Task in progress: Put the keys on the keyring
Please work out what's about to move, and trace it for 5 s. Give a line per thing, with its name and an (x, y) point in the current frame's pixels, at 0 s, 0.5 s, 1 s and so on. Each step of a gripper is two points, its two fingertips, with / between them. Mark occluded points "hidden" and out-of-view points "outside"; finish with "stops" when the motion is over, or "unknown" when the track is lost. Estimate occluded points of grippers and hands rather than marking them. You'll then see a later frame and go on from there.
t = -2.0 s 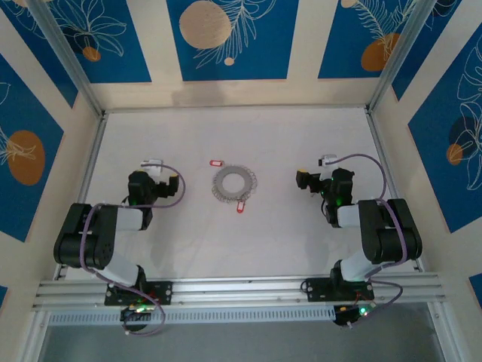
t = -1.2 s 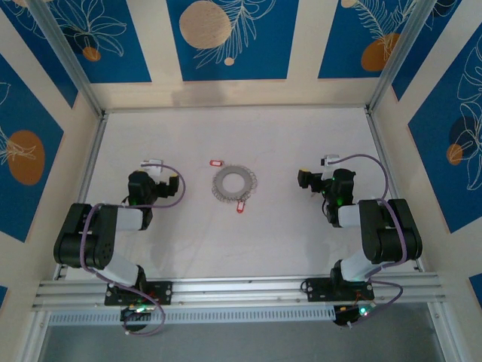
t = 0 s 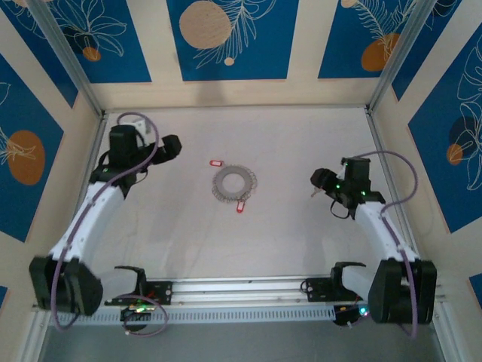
large metal keyring with red tags: (233, 183) (233, 183) (233, 183) (232, 184) (232, 184) (231, 184) (229, 191) (223, 205) (220, 212) stops
robot's left gripper: (153, 149)/(177, 142) (188, 170)/(210, 167) (184, 170)/(207, 166) (176, 170)/(200, 165) (172, 170)/(197, 166) (174, 169)/(199, 166) (174, 170)/(199, 166) (176, 171)/(200, 168) (184, 202)/(206, 196) (186, 190)/(204, 187) (181, 185)/(200, 183)
robot's right gripper: (315, 176)/(330, 186) (263, 189)/(271, 190) (243, 193)/(252, 194) (231, 204)/(242, 206) (224, 205)/(235, 206) (237, 177)/(249, 179) (223, 187)/(236, 187) (203, 216)/(217, 215) (234, 213)/(242, 208) (249, 233)/(249, 220) (227, 214)/(234, 204)

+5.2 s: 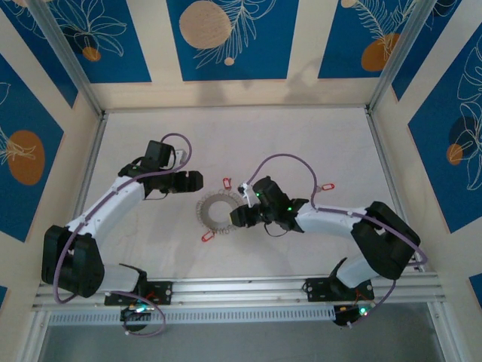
robot's left gripper: (180, 185)/(200, 183) (181, 185)/(200, 183) (181, 185)/(200, 183) (180, 185)/(200, 183) (180, 185)/(200, 183) (180, 185)/(200, 183) (180, 185)/(200, 183) (180, 185)/(200, 183) (180, 184)/(199, 183) (179, 173)/(198, 174) (208, 186)/(214, 199)
robot's right gripper: (231, 217)/(237, 214) (236, 225)/(241, 225) (235, 226)/(238, 226) (228, 221)/(232, 219) (239, 217)/(245, 215) (234, 226)/(240, 225) (236, 222)/(239, 221) (238, 221)/(240, 221) (237, 221)/(239, 221) (234, 217)/(234, 217) (227, 205)/(227, 204)

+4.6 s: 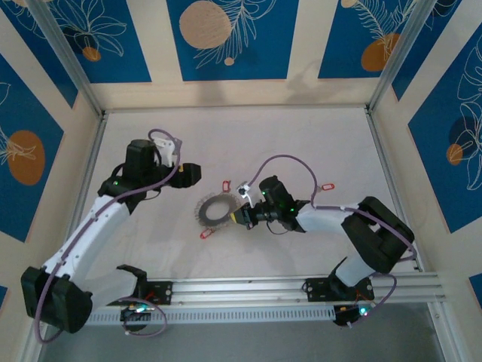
large metal keyring with red tags: (217, 210) (216, 215) (221, 222) (221, 224) (221, 226) (222, 225) (225, 222) stops
robot's left gripper: (183, 168)/(200, 170) (209, 189)/(213, 202) (216, 204)/(217, 215) (221, 210)/(222, 216) (221, 213)/(221, 213) (224, 214)/(224, 214) stops
robot's right gripper: (232, 215)/(233, 214) (227, 204)/(227, 203) (224, 210)/(224, 210) (224, 213)/(224, 212) (224, 215)/(224, 210) (230, 217)/(230, 212) (230, 217)/(230, 212) (232, 215)/(233, 208) (230, 215)/(230, 214) stops

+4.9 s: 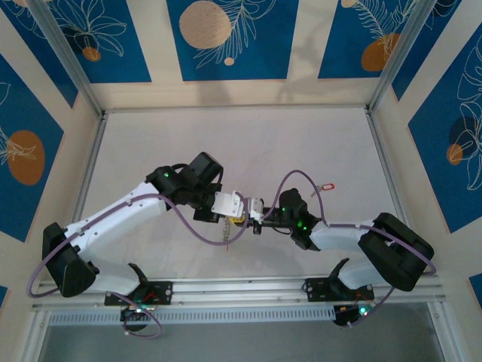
robot's left gripper: (226, 212)/(226, 212) (227, 212)/(227, 212) (225, 202)/(224, 213) (230, 204)/(229, 215) (233, 207)/(233, 212) (233, 210)/(233, 210) (230, 208)/(230, 208) (227, 210)/(227, 210) (227, 206)/(227, 212) (230, 207)/(229, 214) (232, 211)/(232, 211)

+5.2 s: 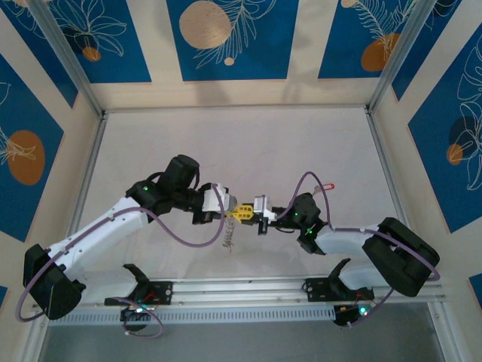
key with red tag: (322, 189) (322, 189) hidden hidden (322, 189) (321, 190) (320, 190) (314, 192) (301, 193) (291, 194) (291, 194)
robot's right gripper: (233, 212)/(233, 211) (238, 210)/(241, 198) (290, 178)/(300, 182) (317, 186)/(324, 192) (320, 177)/(327, 182) (297, 181)/(304, 185) (303, 174)/(312, 178) (310, 184)/(319, 188) (278, 185)/(286, 187) (274, 184)/(281, 184) (288, 192)/(295, 191)

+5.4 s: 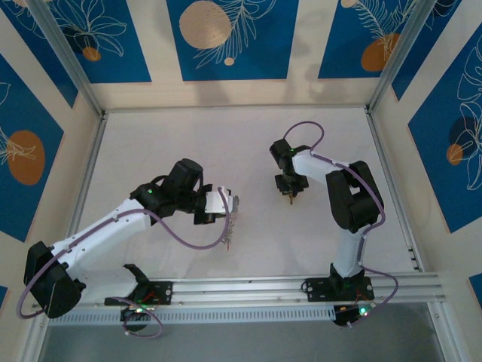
key with red tag: (291, 194) (291, 194) (292, 194) hidden hidden (252, 201) (239, 210) (235, 211) stops
robot's right gripper: (289, 191)/(295, 190) (291, 191)/(297, 190) (294, 192)/(295, 192) (288, 189)/(289, 189) (269, 191)/(269, 191) (251, 204)/(252, 203) (239, 212)/(239, 212) (239, 208)/(239, 207) stops

